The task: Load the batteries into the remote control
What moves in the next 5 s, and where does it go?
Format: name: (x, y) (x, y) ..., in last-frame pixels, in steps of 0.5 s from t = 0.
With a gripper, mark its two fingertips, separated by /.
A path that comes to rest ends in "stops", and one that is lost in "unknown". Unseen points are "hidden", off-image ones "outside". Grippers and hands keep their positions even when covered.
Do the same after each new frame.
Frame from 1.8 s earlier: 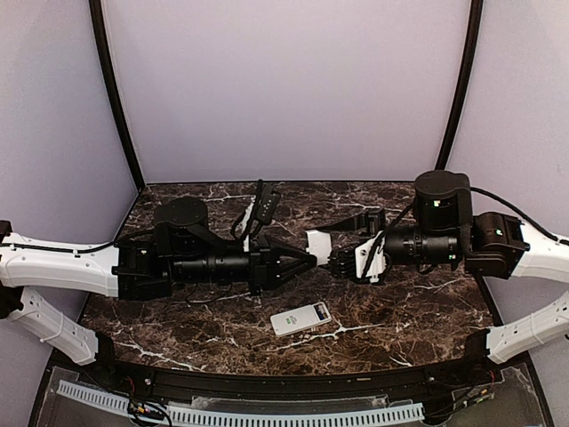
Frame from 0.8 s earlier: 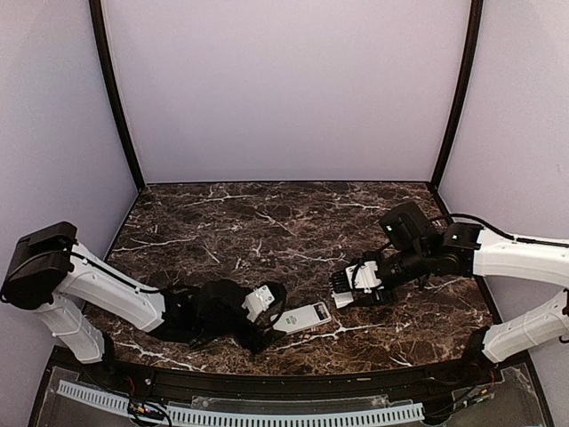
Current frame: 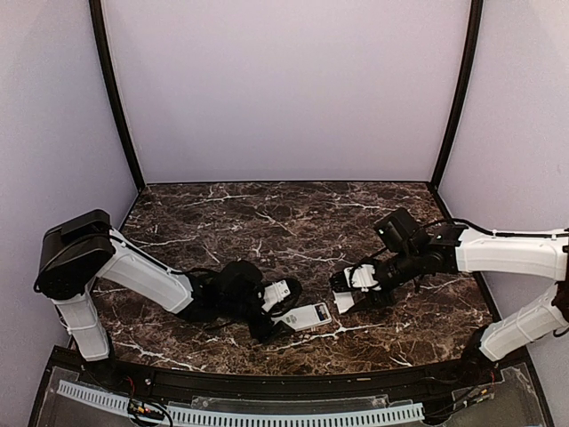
white remote control: (300, 318) (300, 318) (300, 318) (300, 318) (300, 318) (299, 318) (292, 314) stops
white battery cover: (344, 302) (337, 304) (329, 307) (323, 305) (324, 309) (322, 308) (315, 295) (313, 305) stops
robot's left gripper: (283, 309)/(293, 333) (285, 314)/(290, 334) (284, 312)/(290, 340) (276, 313)/(284, 341) (278, 314)/(284, 336) (274, 314)/(280, 333) (267, 309)/(274, 327) stops
robot's right gripper: (348, 310)/(342, 289) (341, 314)/(335, 294) (333, 317)/(328, 298) (328, 315)/(322, 297) (329, 319)/(323, 301) (329, 319)/(323, 302) (321, 306)/(314, 289) (319, 313)/(312, 297) stops

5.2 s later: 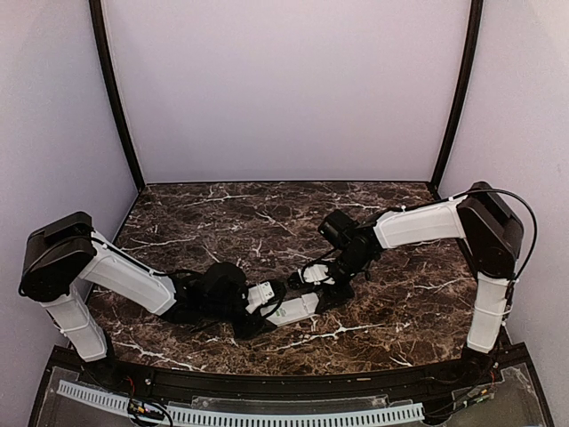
robot's right gripper: (318, 311)/(311, 295) (318, 311)/(311, 295) (318, 311)/(311, 294) (319, 312)/(312, 294) (320, 314)/(311, 293) (312, 282)/(309, 266) (320, 282)/(320, 282) (312, 295)/(312, 295) (313, 294)/(313, 294) (310, 299)/(310, 299) (306, 303)/(306, 303)

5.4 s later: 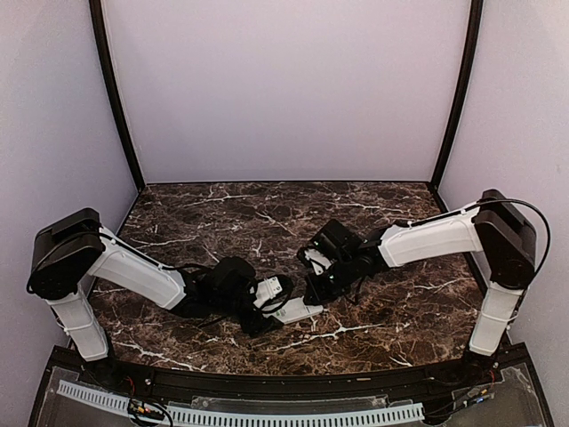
robot's left gripper: (271, 302)/(281, 326) (271, 303)/(281, 326) (273, 307)/(281, 326) (274, 308)/(281, 327) (274, 308)/(281, 326) (274, 308)/(281, 326) (274, 308)/(281, 326) (274, 308)/(281, 326) (274, 308)/(281, 327) (266, 301)/(277, 328) (220, 234)/(250, 253)
robot's right gripper: (305, 302)/(305, 302) (311, 289)/(311, 289) (333, 298)/(334, 298) (317, 302)/(317, 302) (335, 282)/(335, 282) (310, 276)/(311, 276) (313, 303)/(313, 303) (325, 280)/(325, 280) (318, 303)/(318, 302) (321, 277)/(335, 272) (287, 312)/(285, 277)

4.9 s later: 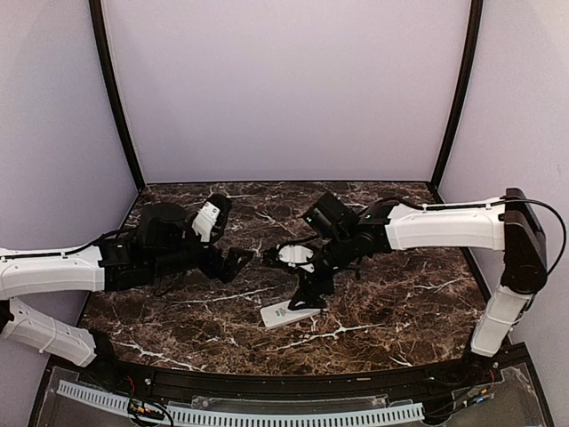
white remote control: (291, 310) (290, 310) (289, 308) (286, 297) (286, 213) (287, 192) (290, 187) (286, 190) (282, 195) (278, 219) (272, 261)
white battery cover: (310, 304) (310, 304) (310, 303) (309, 296) (299, 238) (297, 224) (301, 219) (296, 222) (292, 225) hidden hidden
robot's left gripper: (225, 235)/(253, 257) (196, 231)/(229, 241) (196, 230)/(229, 241) (196, 228)/(228, 241) (233, 215)/(253, 240) (272, 186)/(285, 207) (281, 188)/(292, 212) (286, 188)/(296, 212) (290, 196)/(297, 211) (273, 233)/(292, 232) (263, 269)/(283, 267)
robot's right gripper: (290, 308)/(291, 275) (274, 333)/(265, 303) (277, 328)/(271, 310) (270, 312)/(267, 294) (271, 206)/(270, 191) (281, 178)/(276, 165) (282, 170)/(278, 158) (279, 171)/(276, 159) (275, 178)/(272, 165) (303, 159)/(331, 156) (318, 191)/(351, 186)

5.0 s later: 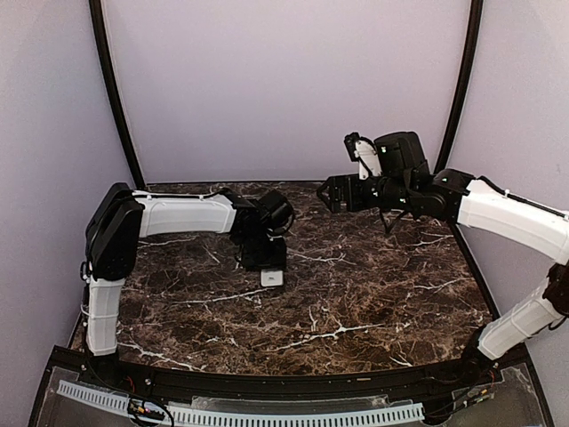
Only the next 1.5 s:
robot's left gripper: (263, 270)/(283, 268) (250, 281)/(285, 277) (242, 260)/(278, 258) (138, 236)/(166, 219)
robot's right gripper: (318, 192)/(351, 187) (318, 193)/(351, 188) (333, 189)/(366, 187) (420, 208)/(447, 220)

